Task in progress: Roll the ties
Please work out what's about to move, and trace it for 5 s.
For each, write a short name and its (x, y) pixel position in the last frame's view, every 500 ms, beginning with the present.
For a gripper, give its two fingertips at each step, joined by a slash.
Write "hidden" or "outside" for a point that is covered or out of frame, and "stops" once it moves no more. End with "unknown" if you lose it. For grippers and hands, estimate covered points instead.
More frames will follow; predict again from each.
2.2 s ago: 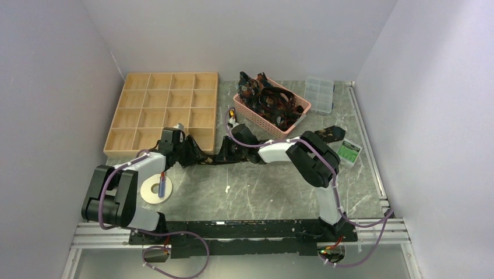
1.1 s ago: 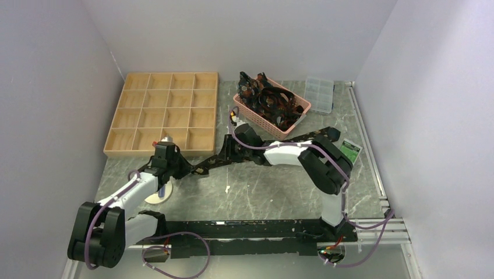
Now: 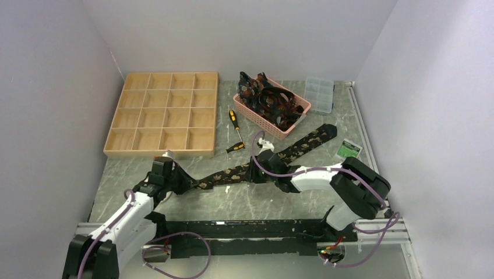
robot's right gripper: (245, 176)/(249, 175) (248, 166)/(257, 165) (252, 165)/(262, 163) (251, 162)/(258, 161) (258, 163)/(258, 163) (262, 172)/(263, 172) (259, 175)/(263, 174) (253, 181)/(256, 181) (252, 166)/(255, 166) (243, 154)/(247, 153) (261, 151)/(264, 151)

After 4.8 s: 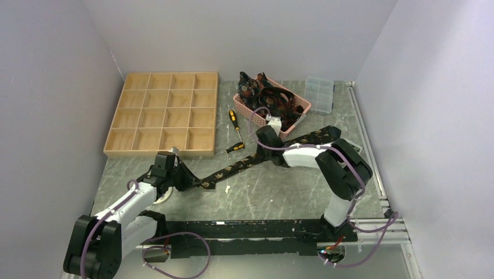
black floral tie: (274, 151) (275, 157) stops
robot's left gripper: (200, 182)/(201, 182) (204, 181)/(205, 181) (201, 180)/(202, 179) (200, 180)/(200, 180) (199, 181)/(200, 180) (197, 183)/(200, 180) (192, 186)/(200, 180) (187, 186)/(196, 179) (189, 180)/(199, 172) (193, 177)/(199, 170) (190, 176)/(195, 171)
robot's right gripper: (258, 148)/(262, 149) (268, 159)/(272, 159) (230, 165)/(238, 164) (212, 181)/(220, 181) (208, 179)/(213, 180) (210, 181)/(210, 181) (206, 174)/(207, 174) stops

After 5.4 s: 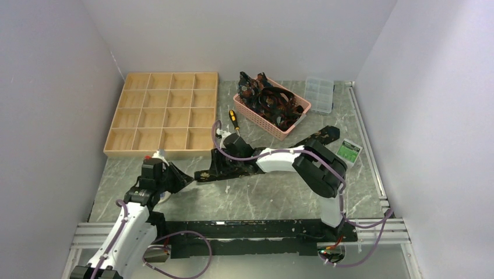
robot's left gripper: (191, 180)/(193, 179) (186, 182)/(192, 176) (185, 182)/(192, 175) (188, 182)/(195, 175) (192, 178)/(198, 172) (198, 177)/(199, 175) (197, 177)/(198, 176) (193, 174)/(194, 173) (189, 171)/(191, 171) (196, 167)/(198, 167) (207, 168)/(208, 168)
robot's right gripper: (209, 173)/(217, 170) (208, 172)/(215, 170) (206, 174)/(210, 173) (206, 175)/(207, 175) (206, 175)/(207, 175) (206, 175)/(208, 175) (204, 175)/(210, 174) (218, 164)/(228, 162) (241, 173)/(251, 172) (251, 173)/(262, 172) (254, 177)/(265, 176)

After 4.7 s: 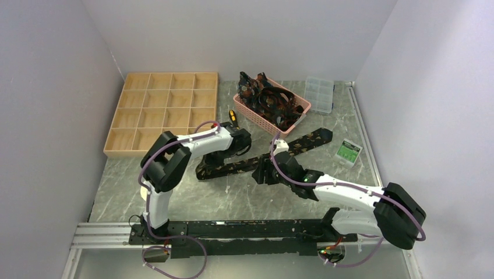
robot's left gripper: (201, 166)/(203, 167) (211, 168)/(213, 168) (208, 170)/(220, 172) (210, 166)/(225, 166) (181, 179)/(196, 171) (189, 175)/(200, 166) (193, 178)/(203, 169) (200, 175)/(209, 169) (206, 175)/(213, 170) (212, 174)/(213, 173) (205, 172)/(206, 172)
robot's right gripper: (253, 175)/(264, 173) (254, 177)/(265, 175) (254, 177)/(265, 176) (251, 177)/(262, 175) (221, 166)/(232, 163) (212, 168)/(222, 166) (218, 172)/(224, 171) (220, 171)/(225, 170) (221, 171)/(225, 170) (221, 171)/(225, 170) (226, 167)/(236, 166)

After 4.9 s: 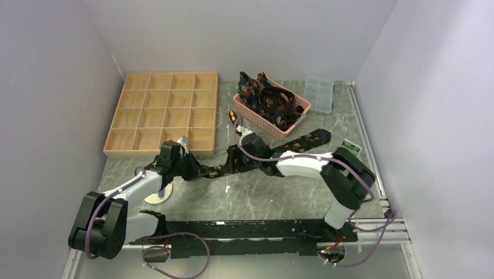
black floral tie: (267, 157) (255, 157) (248, 160) stops
robot's left gripper: (207, 173)/(208, 172) (191, 171)/(192, 171) (187, 173)/(188, 173) (199, 174)/(200, 174) (200, 173)/(212, 176) (198, 171)/(217, 169) (181, 180)/(194, 168) (187, 177)/(197, 166) (189, 179)/(199, 169) (194, 178)/(203, 170) (200, 176)/(204, 173)
robot's right gripper: (224, 169)/(234, 167) (246, 170)/(257, 169) (259, 172)/(270, 171) (261, 173)/(272, 171) (261, 174)/(272, 172) (250, 178)/(263, 175) (214, 169)/(226, 167) (208, 169)/(217, 167) (207, 172)/(214, 170) (211, 172)/(217, 171) (212, 171)/(217, 171)

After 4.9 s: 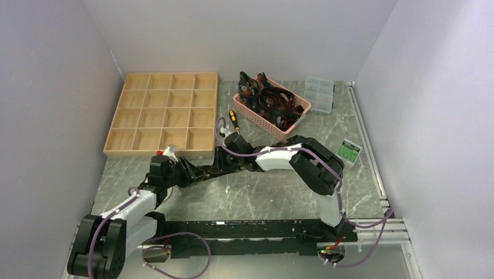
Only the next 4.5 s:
robot's left gripper: (200, 176)/(205, 172) (199, 173)/(200, 172) (193, 171)/(194, 170) (195, 170)/(196, 170) (204, 169)/(205, 169) (209, 170)/(221, 171) (215, 164)/(236, 164) (186, 172)/(203, 163) (194, 171)/(207, 162) (199, 171)/(211, 162)
robot's right gripper: (212, 171)/(217, 171) (214, 171)/(223, 170) (245, 177)/(256, 175) (254, 179)/(265, 178) (258, 180)/(269, 179) (259, 182)/(271, 180) (258, 182)/(271, 180) (224, 164)/(236, 161) (216, 164)/(226, 161) (222, 165)/(231, 163)

